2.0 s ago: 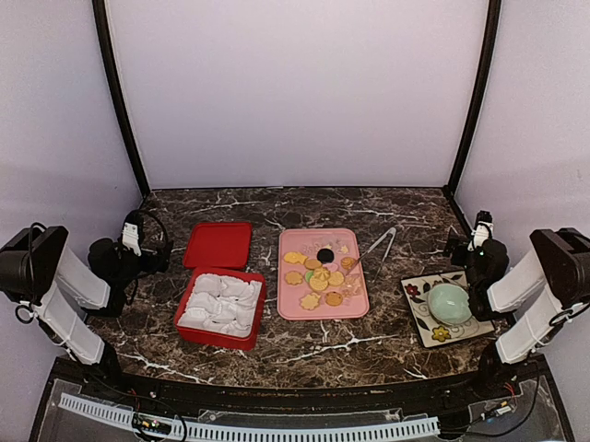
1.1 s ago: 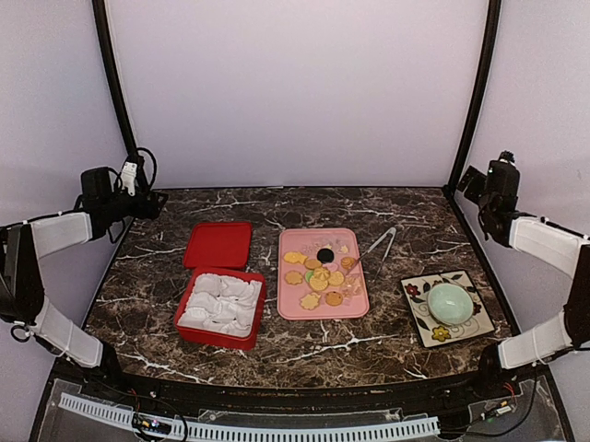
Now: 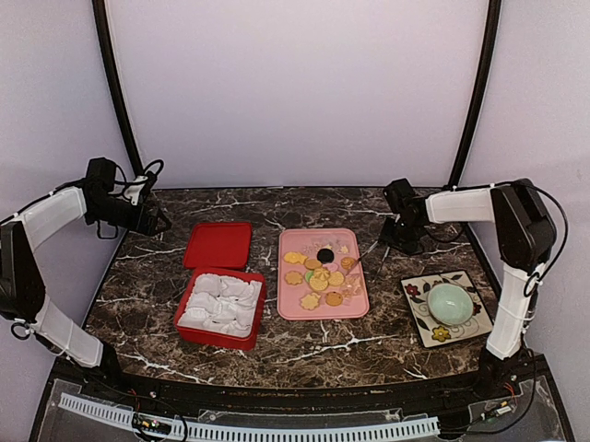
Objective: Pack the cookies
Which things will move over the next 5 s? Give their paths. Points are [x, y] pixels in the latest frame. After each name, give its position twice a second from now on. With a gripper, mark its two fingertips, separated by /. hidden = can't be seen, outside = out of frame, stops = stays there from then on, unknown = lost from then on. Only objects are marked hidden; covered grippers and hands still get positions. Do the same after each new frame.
metal tongs with white handle: [374, 255] [374, 255] [361, 239] [281, 210] [243, 200] [230, 193] [225, 187] [220, 187] [217, 190] stops
robot's left gripper: [148, 220]/[171, 226] [173, 226]/[193, 238] [192, 216]/[209, 229] [217, 201]/[217, 196] [226, 206]/[213, 200] [227, 211]/[220, 208] [222, 221]/[220, 220] [217, 223]/[216, 223] [214, 228]/[213, 228] [212, 233]/[211, 233] [209, 237]/[209, 238]
robot's right gripper: [384, 242]/[400, 249] [389, 247]/[390, 248] [382, 228]/[382, 228] [281, 179]/[282, 179] [251, 170]/[251, 170] [238, 170]/[238, 170] [236, 160]/[236, 160] [229, 173]/[253, 176] [215, 167]/[227, 166] [213, 182]/[225, 179] [208, 186]/[215, 183]

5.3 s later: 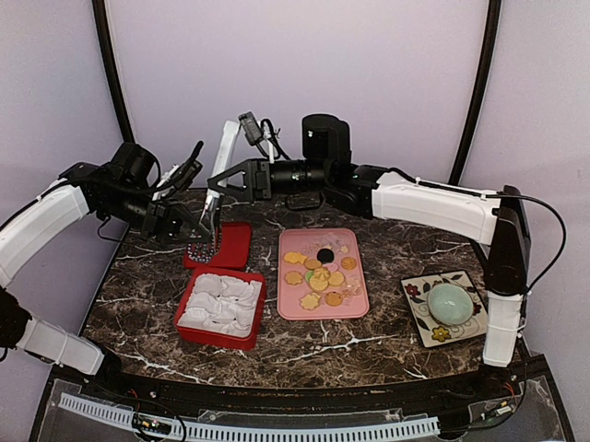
metal tongs with white handle: [214, 194] [214, 199] [213, 202] [216, 206] [225, 206] [282, 197] [301, 221] [294, 234] [295, 242] [294, 247] [293, 247]
robot's left gripper: [210, 238]/[209, 238] [207, 245]/[207, 246] [204, 250]/[203, 251] [202, 254]/[202, 255] [207, 235]/[205, 247] [179, 209]/[194, 230] [148, 239]/[168, 250] stops
robot's right gripper: [211, 184]/[217, 183] [214, 184]/[222, 181] [212, 188]/[217, 185] [213, 192]/[216, 191] [226, 192]/[229, 191] [276, 186]/[283, 184] [299, 214]/[307, 211] [285, 228]/[297, 223] [288, 237]/[302, 232] [286, 242]/[301, 236] [287, 241]/[299, 236]

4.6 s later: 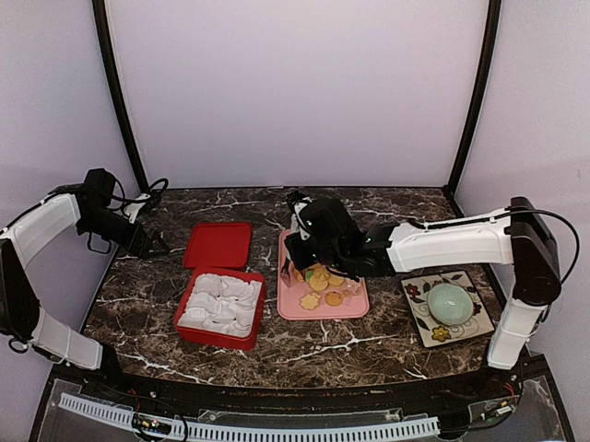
metal tongs with white handle: [294, 248] [286, 245] [247, 231] [212, 251] [220, 248] [222, 244] [220, 244] stops
tan scalloped cookie: [296, 275] [287, 273] [249, 263] [218, 282] [224, 279] [226, 275] [223, 275] [221, 276] [219, 278] [217, 284] [216, 292]
robot's left gripper: [150, 241]/[169, 251] [150, 240]/[168, 251] [147, 241]/[167, 251] [151, 272]/[171, 282] [170, 282]/[188, 296] [173, 280]/[191, 296] [154, 268]/[173, 281] stops
robot's right gripper: [286, 242]/[301, 236] [287, 241]/[299, 236] [246, 225]/[259, 218] [198, 243]/[210, 235] [211, 247]/[223, 240] [222, 234]/[235, 228] [214, 242]/[226, 236] stops

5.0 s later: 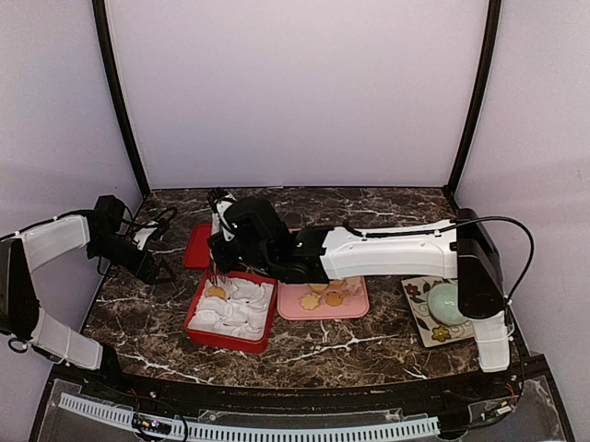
metal tongs with white handle: [217, 246] [273, 239] [324, 231] [327, 238] [321, 240] [314, 230] [240, 234] [229, 252] [230, 251] [233, 254] [262, 226]
swirled butter cookie: hidden hidden [322, 274] [322, 274] [320, 274] [313, 263] [242, 270] [235, 284] [236, 284] [242, 292] [242, 293]
robot's right gripper: [211, 240]/[222, 234] [284, 195]/[297, 192] [319, 224]/[335, 221] [323, 229]/[339, 226] [319, 231]/[333, 229] [307, 218]/[321, 216] [235, 230]/[249, 224] [223, 245]/[236, 239] [224, 244]/[237, 238] [225, 247]/[241, 239] [244, 227]/[258, 222]

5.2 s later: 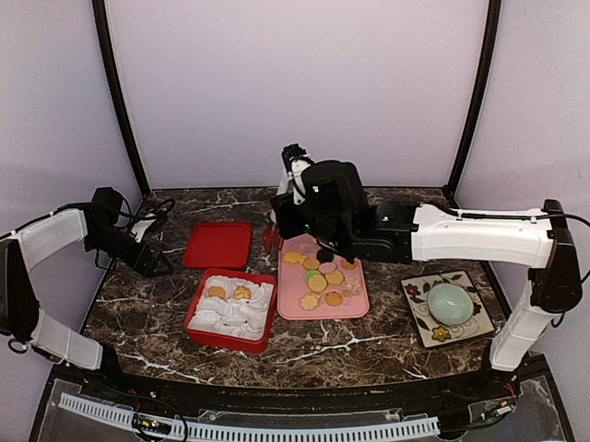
metal tongs with white handle: [277, 211] [314, 237] [318, 247] [319, 253] [318, 255] [305, 249] [270, 232] [256, 257] [257, 254] [268, 250] [287, 243]
round yellow patterned biscuit: [317, 283] [317, 283] [317, 283] [318, 283] [319, 285] [306, 278] [272, 263] [264, 286] [264, 285] [263, 291] [263, 296]
robot's right gripper: [273, 201]/[287, 197] [311, 233]/[325, 229] [313, 239]/[330, 235] [312, 241]/[329, 237] [314, 246]/[329, 242] [311, 241]/[325, 237] [262, 220]/[278, 214] [248, 248]/[262, 241] [251, 245]/[265, 238] [249, 245]/[268, 237] [284, 227]/[298, 222]

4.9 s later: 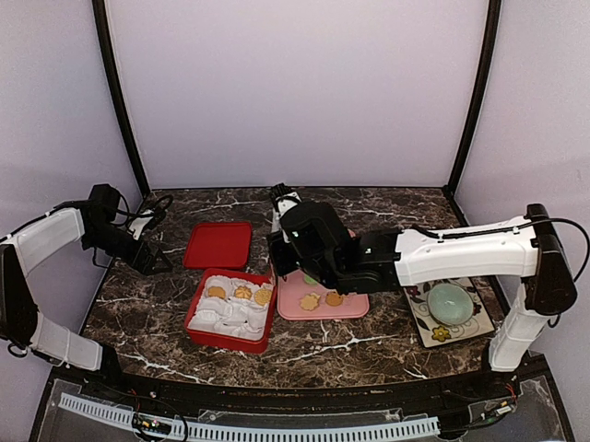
metal tongs with white handle: [276, 247] [312, 235] [315, 244] [314, 245] [314, 247] [290, 249] [227, 257] [206, 266] [258, 238] [298, 248] [308, 268]
round green cookie: [313, 276] [313, 276] [313, 276] [312, 276] [311, 275] [290, 281] [233, 300] [217, 309] stops
robot's right gripper: [270, 236]/[284, 231] [307, 225]/[323, 221] [308, 233]/[325, 229] [306, 236]/[324, 233] [309, 237]/[322, 235] [282, 227]/[296, 223] [213, 239]/[226, 232] [194, 261]/[204, 255] [245, 226]/[255, 221] [295, 241]/[308, 237] [297, 258]/[315, 252]

